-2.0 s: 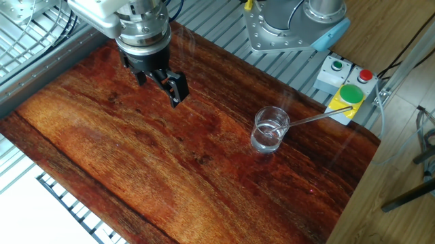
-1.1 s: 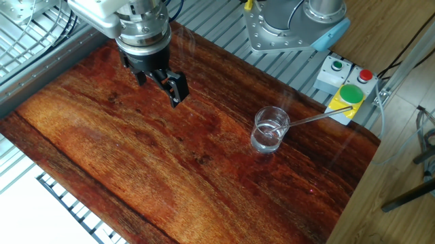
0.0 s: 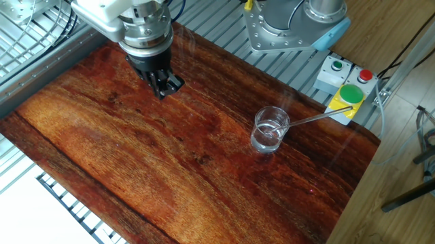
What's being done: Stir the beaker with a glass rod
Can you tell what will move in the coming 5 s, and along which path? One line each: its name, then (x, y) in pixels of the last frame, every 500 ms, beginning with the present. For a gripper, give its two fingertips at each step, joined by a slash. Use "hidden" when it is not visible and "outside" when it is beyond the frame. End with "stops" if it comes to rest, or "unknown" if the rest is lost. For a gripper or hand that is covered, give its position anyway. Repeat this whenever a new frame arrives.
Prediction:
gripper: (160, 94)/(160, 94) (160, 94)/(160, 93) (160, 94)/(160, 94) (161, 96)/(161, 96) (153, 96)/(153, 96) (152, 95)/(151, 95) (154, 93)/(154, 93) (173, 98)/(173, 98) (188, 104)/(187, 104) (187, 105)/(187, 104) (183, 101)/(183, 100)

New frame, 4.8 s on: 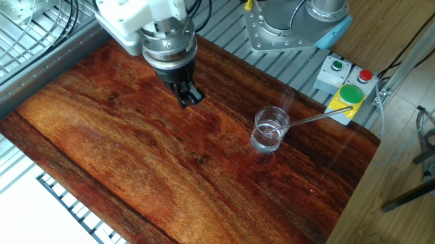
gripper: (184, 103)/(184, 102) (182, 99)/(182, 98) (188, 98)/(188, 98) (211, 100)/(211, 100) (221, 104)/(221, 104) (204, 109)/(204, 108) (215, 106)/(215, 106) (224, 106)/(223, 106) (230, 115)/(230, 115) (255, 114)/(254, 114) (254, 103)/(253, 103)

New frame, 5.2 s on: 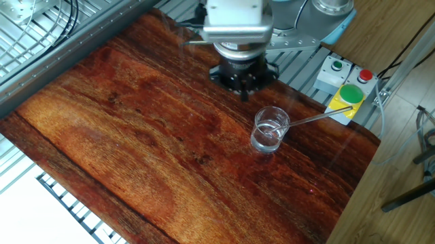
gripper: (247, 96)/(247, 96) (233, 91)/(232, 91) (225, 93)/(225, 94) (245, 80)/(225, 94) (260, 85)/(247, 100) (253, 97)/(253, 97) (252, 100)/(251, 101) (253, 101)/(252, 101) (266, 98)/(266, 98) (276, 100)/(276, 100) (281, 104)/(281, 104)

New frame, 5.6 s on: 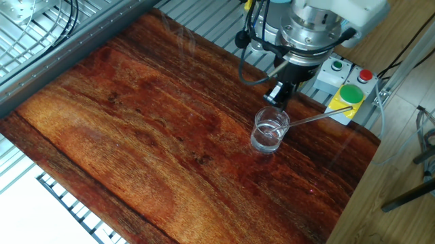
gripper: (281, 105)/(281, 105) (276, 106)/(275, 106) (282, 104)/(279, 108) (292, 104)/(287, 112) (303, 109)/(299, 117) (310, 111)/(306, 121) (317, 108)/(313, 119) (321, 108)/(317, 120) (323, 109)/(319, 121) stops

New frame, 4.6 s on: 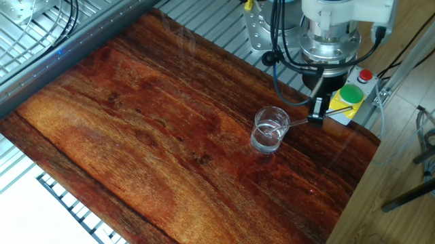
glass stirring rod: (309, 120) (309, 121) (309, 121) (307, 123) (305, 125) (305, 124) (305, 123) (302, 122) (300, 123) (299, 129) (298, 135)
glass beaker with water: (270, 130) (270, 130) (270, 130) (270, 130) (262, 140) stops
gripper: (323, 111)/(320, 122) (323, 112)/(321, 123) (323, 113)/(321, 122) (323, 115)/(321, 123) (322, 119)/(321, 121) (321, 119)/(321, 119) (323, 116)/(323, 116) (320, 114)/(320, 114) (319, 116)/(319, 116) (320, 122)/(320, 123) (317, 130)/(317, 130)

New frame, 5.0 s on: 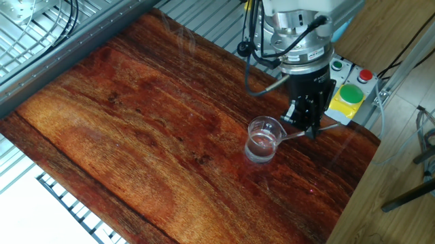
glass stirring rod: (298, 135) (295, 136) (295, 135) (293, 133) (291, 130) (288, 129) (285, 128) (284, 128) (283, 129) (281, 130) (279, 129)
gripper: (317, 130)/(317, 130) (314, 131)/(314, 131) (315, 131)/(315, 131) (317, 128)/(316, 129) (313, 126)/(313, 126) (307, 125)/(306, 126) (302, 125)/(302, 126) (299, 126)/(298, 126) (299, 126)/(298, 127) (296, 128)/(296, 129) (291, 125)/(291, 125)

